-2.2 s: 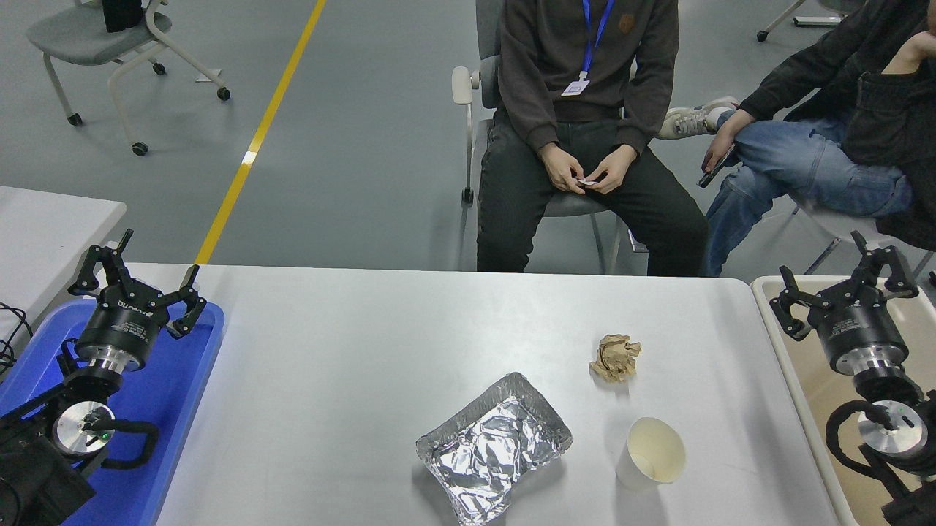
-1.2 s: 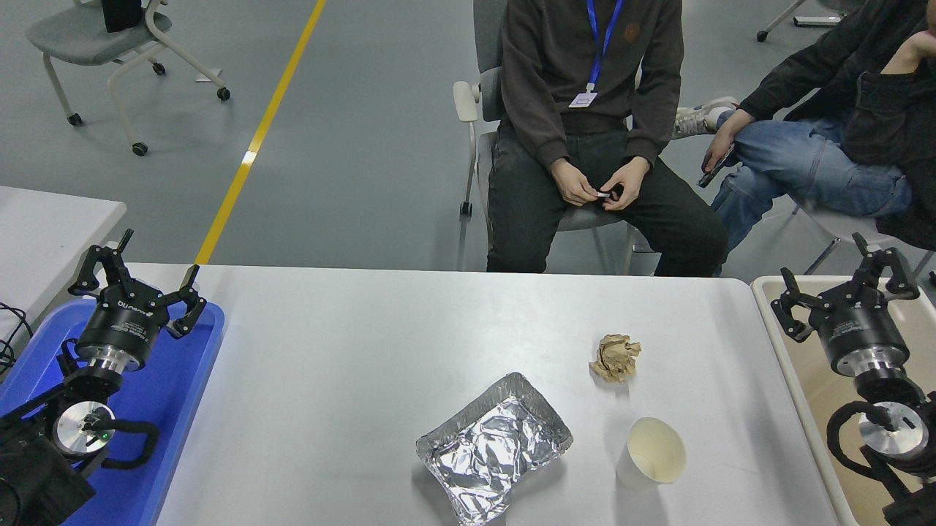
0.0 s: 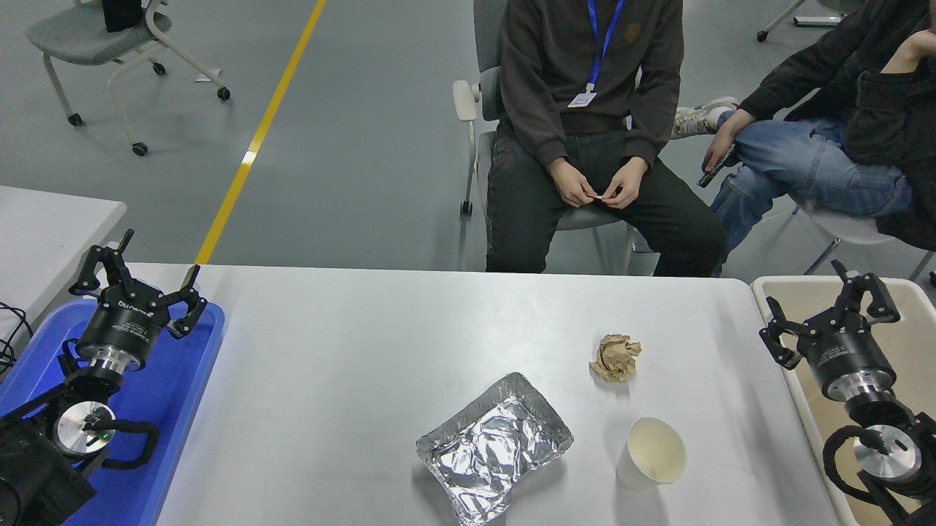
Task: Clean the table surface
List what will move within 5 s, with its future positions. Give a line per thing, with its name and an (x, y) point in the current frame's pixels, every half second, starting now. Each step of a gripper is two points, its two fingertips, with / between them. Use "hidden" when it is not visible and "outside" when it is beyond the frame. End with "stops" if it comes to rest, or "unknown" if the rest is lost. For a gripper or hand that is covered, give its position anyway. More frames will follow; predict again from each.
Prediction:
robot's right gripper: (835, 258)/(773, 291) (843, 233)/(777, 269) (865, 211)/(808, 260) (851, 199)/(814, 257) (783, 235)/(779, 283) (741, 294)/(748, 333) (688, 344)/(719, 355) (658, 392)/(702, 381) (658, 432)/(705, 417) (665, 436)/(719, 428) (644, 450)/(697, 445)

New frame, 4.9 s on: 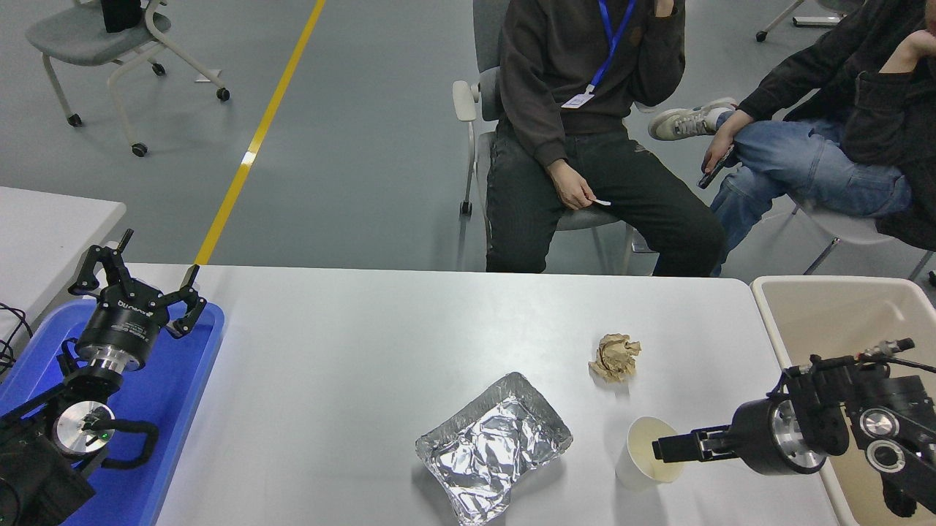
white paper cup: (651, 454) (649, 454) (642, 457) (644, 445) (661, 403) (704, 357) (756, 314) (803, 258) (851, 232) (899, 237) (921, 288)
robot's right gripper: (648, 448)/(701, 443) (637, 453)/(678, 451) (652, 455)/(652, 455) (656, 440)/(656, 440) (674, 396)/(674, 396) (713, 350)/(713, 350) (772, 310)/(772, 310) (823, 253)/(823, 253) (877, 224)/(877, 224) outside outside

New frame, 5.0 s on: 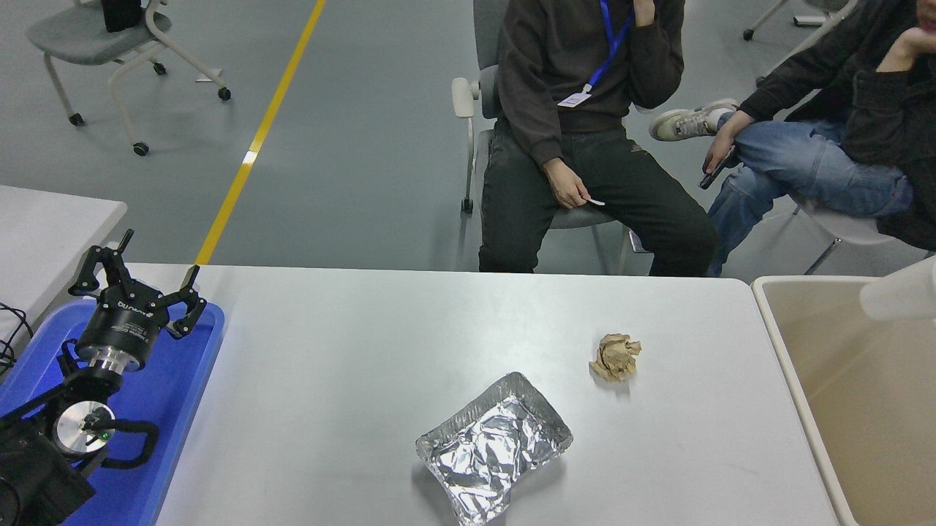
white paper cup: (921, 289) (927, 341) (926, 383) (916, 394) (903, 401) (885, 412) hidden hidden hidden hidden hidden
robot's right gripper: outside outside outside outside (930, 400)/(930, 400) (894, 393)/outside (897, 370)/outside (933, 313)/outside outside (933, 213)/(903, 270) (921, 185)/(857, 232)

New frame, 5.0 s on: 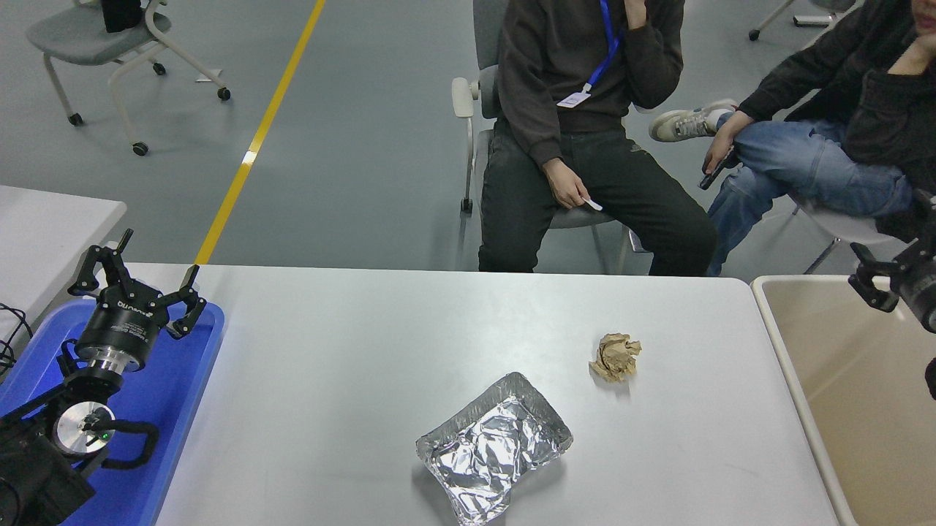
robot's right gripper: (921, 185)/(856, 232) (831, 189)/(772, 233) (784, 207)/(729, 248) (790, 215)/(735, 256) (813, 213)/(757, 253) (831, 195)/(773, 238) (769, 165)/(743, 222) (720, 182)/(727, 232) (621, 238)/(657, 258) (538, 308)/(586, 291) (511, 386)/(553, 349)

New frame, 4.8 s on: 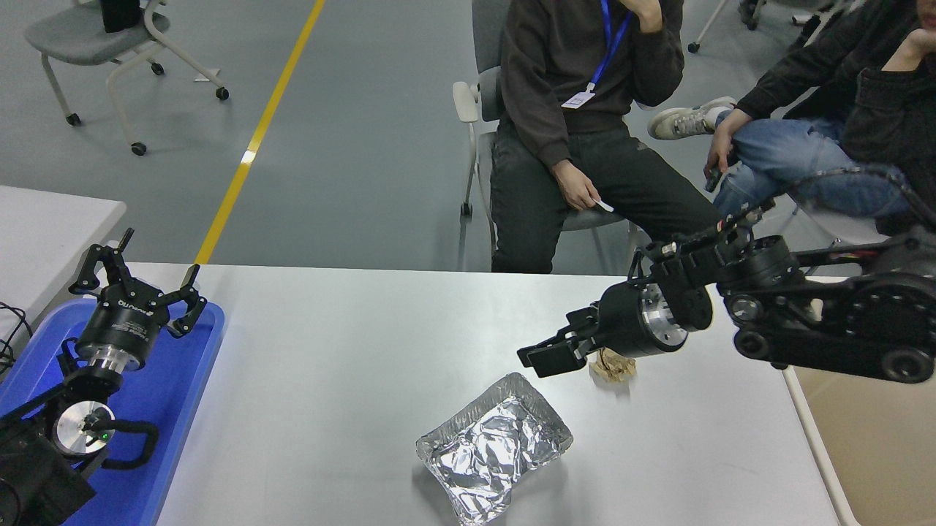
aluminum foil tray: (493, 446) (493, 446) (493, 446) (493, 446) (493, 446) (493, 445) (493, 437) (487, 403) (524, 357) (581, 312) (664, 268)
robot's right gripper: (514, 366)/(558, 331) (518, 405)/(561, 371) (503, 429)/(546, 398) (503, 427)/(544, 400) (514, 422)/(537, 407) (536, 420)/(536, 420) (536, 413)/(536, 413) (533, 372)/(533, 372) (570, 327)/(570, 327) (636, 282)/(636, 282) (716, 249)/(716, 249)

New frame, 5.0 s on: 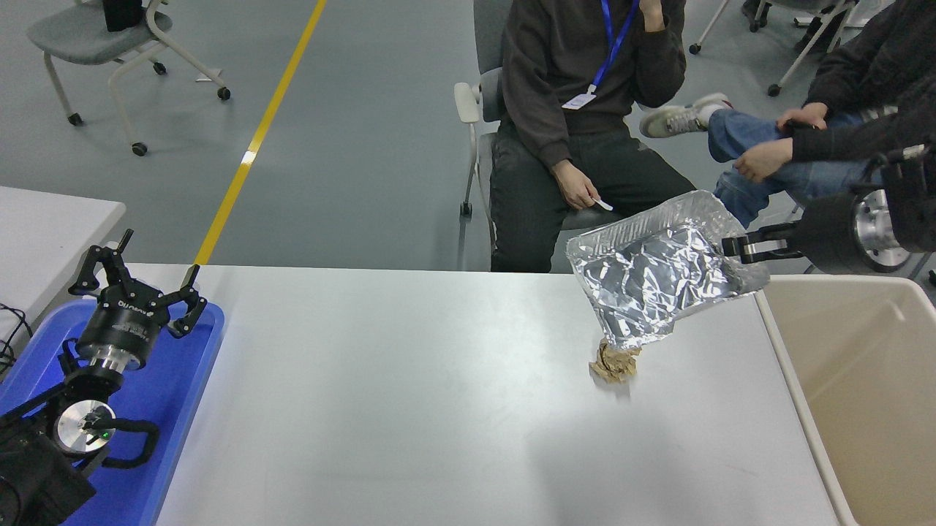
aluminum foil tray: (665, 267) (761, 252) (870, 255) (926, 280) (935, 330) (935, 368) (917, 378) (896, 388) (875, 416) hidden hidden
robot's right gripper: (718, 248)/(718, 248) (820, 245)/(820, 245) outside outside outside outside outside outside outside outside outside

